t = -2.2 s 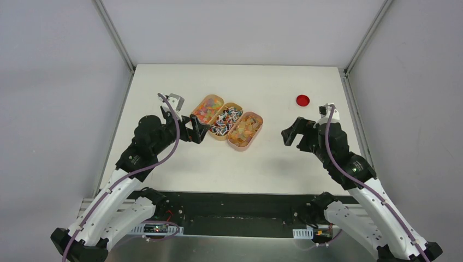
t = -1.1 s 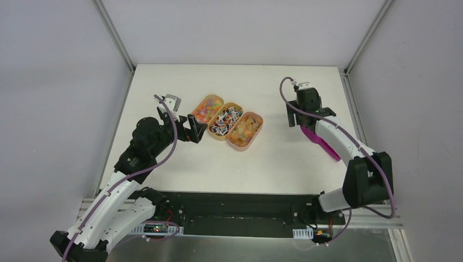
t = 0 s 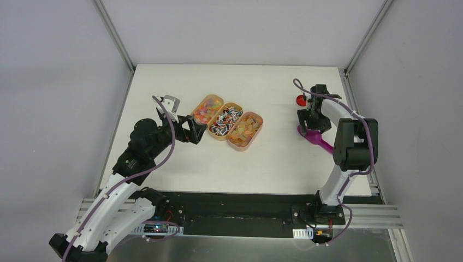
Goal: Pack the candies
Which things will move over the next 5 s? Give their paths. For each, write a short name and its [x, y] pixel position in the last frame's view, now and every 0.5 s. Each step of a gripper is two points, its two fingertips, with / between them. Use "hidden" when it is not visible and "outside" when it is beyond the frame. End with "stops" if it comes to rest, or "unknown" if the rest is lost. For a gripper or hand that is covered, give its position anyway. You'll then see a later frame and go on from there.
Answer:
magenta plastic scoop: [318, 142] [313, 140] [309, 140] [307, 141] [297, 129] [276, 123] [263, 118] [257, 114] [252, 110] [243, 105] [246, 115]
robot's left gripper: [187, 116]/[206, 123] [186, 116]/[206, 123] [186, 116]/[206, 124] [186, 117]/[205, 124] [186, 117]/[205, 124] [203, 117]/[217, 127] [227, 123]/[235, 131] [246, 137]/[248, 140] [237, 133]/[239, 135] [224, 129]/[227, 131] [226, 137]/[229, 140]
robot's right gripper: [305, 135]/[321, 132] [306, 133]/[318, 132] [301, 133]/[315, 133] [300, 136]/[312, 135] [291, 128]/[303, 129] [273, 117]/[278, 118] [267, 113]/[265, 111] [265, 111]/[262, 109] [265, 118]/[264, 115] [259, 123]/[270, 109] [233, 136]/[241, 113]

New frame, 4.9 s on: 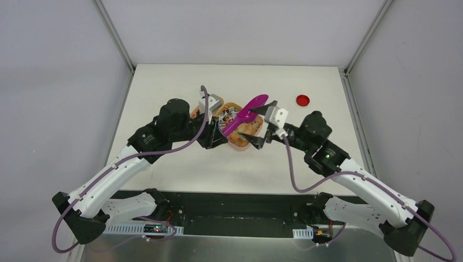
magenta plastic scoop: [246, 114] [246, 120] [245, 126] [243, 136] [236, 141] [231, 137] [231, 135] [230, 136] [234, 136] [234, 132] [234, 129]
robot's left gripper: [226, 136]/[228, 138] [225, 139]/[227, 142] [223, 143]/[225, 146] [222, 144]/[224, 147] [212, 126]/[221, 136] [218, 124]/[227, 134] [221, 126]/[228, 133] [225, 131]/[227, 134] [222, 128]/[225, 131] [223, 120]/[227, 123] [229, 120]/[233, 123]
robot's right gripper: [238, 132]/[247, 110] [226, 143]/[229, 126] [228, 141]/[231, 127] [231, 137]/[234, 128] [225, 141]/[229, 133] [222, 137]/[227, 129] [222, 137]/[228, 129] [222, 136]/[228, 129] [232, 145]/[250, 127] [264, 132]/[288, 127] [272, 132]/[295, 131]

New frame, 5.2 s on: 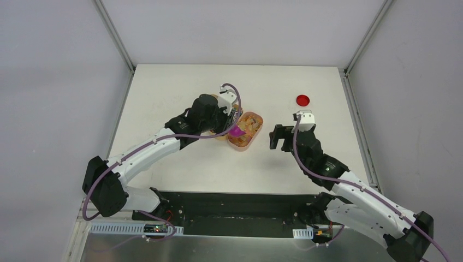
robot's left gripper: [230, 121]/[233, 124] [230, 124]/[233, 126] [228, 125]/[231, 128] [230, 125]/[233, 128] [230, 125]/[233, 128] [228, 131]/[231, 134] stops
robot's right gripper: [271, 133]/[293, 131] [267, 128]/[284, 128] [264, 117]/[271, 117] [260, 120]/[265, 120] stops

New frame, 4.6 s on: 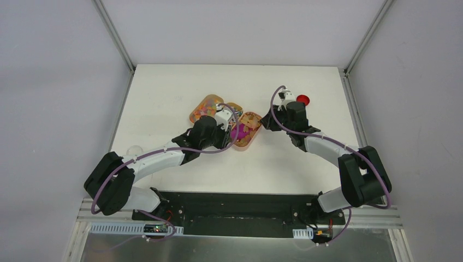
magenta plastic scoop: [238, 133] [238, 133] [238, 133] [238, 133] [238, 133] [237, 133] [236, 134] [233, 134] [231, 132] [232, 125] [228, 107]
portion of orange candies: [246, 128] [246, 128] [246, 128] [246, 128] [246, 127] [245, 128] [243, 128] [241, 128] [239, 126] [238, 119] [235, 100]
robot's left gripper: [226, 135]/[230, 137] [228, 134]/[231, 136] [228, 134]/[231, 136] [227, 135]/[231, 137] [228, 135]/[231, 137] [228, 136]/[231, 138] [227, 137]/[230, 140] [225, 139]/[228, 141] [221, 139]/[224, 142] [219, 133]/[222, 136] [215, 118]/[219, 121]

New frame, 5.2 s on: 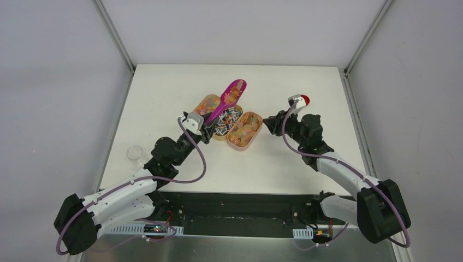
magenta plastic scoop: [226, 100] [215, 81] [192, 63] [181, 61] [177, 64] [174, 67] [172, 69] [168, 69] [165, 69] stops
portion of orange candies: [233, 93] [218, 74] [195, 56] [184, 54] [180, 57] [177, 60] [174, 62] [170, 62] [167, 62] stops
robot's left gripper: [213, 112]/[217, 115] [204, 96]/[209, 98] [184, 79]/[190, 80] [168, 79]/[174, 80] [167, 83]/[173, 84] [164, 86]/[170, 87] [160, 88]/[166, 88] [156, 88]/[162, 88] stops
robot's right gripper: [263, 119]/[268, 117] [229, 136]/[235, 127] [177, 155]/[183, 135] [149, 158]/[152, 139] [140, 163]/[141, 143] [136, 161]/[137, 144] [144, 151]/[148, 136] [149, 144]/[153, 125] [134, 149]/[137, 128] [133, 149]/[137, 132] [135, 143]/[139, 130]

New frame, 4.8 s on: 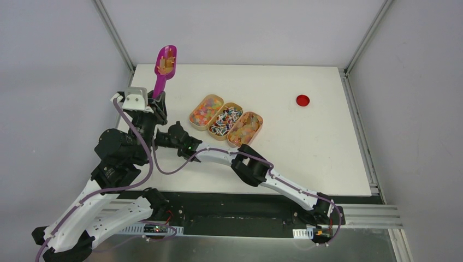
magenta plastic scoop: [164, 70] [162, 70] [161, 71] [161, 72] [162, 72] [166, 74] [169, 76] [168, 82] [177, 91] [176, 94] [175, 98]
clear plastic jar: hidden hidden hidden [169, 104] [177, 101] stops
portion of orange candies: [166, 64] [164, 64] [163, 65] [163, 66] [164, 66] [167, 68] [171, 71] [171, 75] [180, 86] [179, 91] [178, 95]
robot's left gripper: [155, 89]/[162, 90] [153, 90]/[159, 90] [154, 91]/[160, 91] [152, 91]/[159, 91] [155, 90]/[161, 91] [157, 91]/[164, 92] [162, 91]/[168, 92] [163, 91]/[168, 92] [169, 101]/[174, 103] [168, 106]/[173, 107] [168, 109]/[173, 110]
robot's right gripper: [133, 145]/[137, 132] [142, 133]/[147, 120] [157, 113]/[164, 102] [163, 107]/[172, 97] [171, 104]/[183, 92] [178, 97]/[192, 82] [212, 102]/[229, 87] [237, 108]/[257, 93] [243, 114]/[264, 98] [247, 114]/[269, 98] [247, 115]/[268, 99]

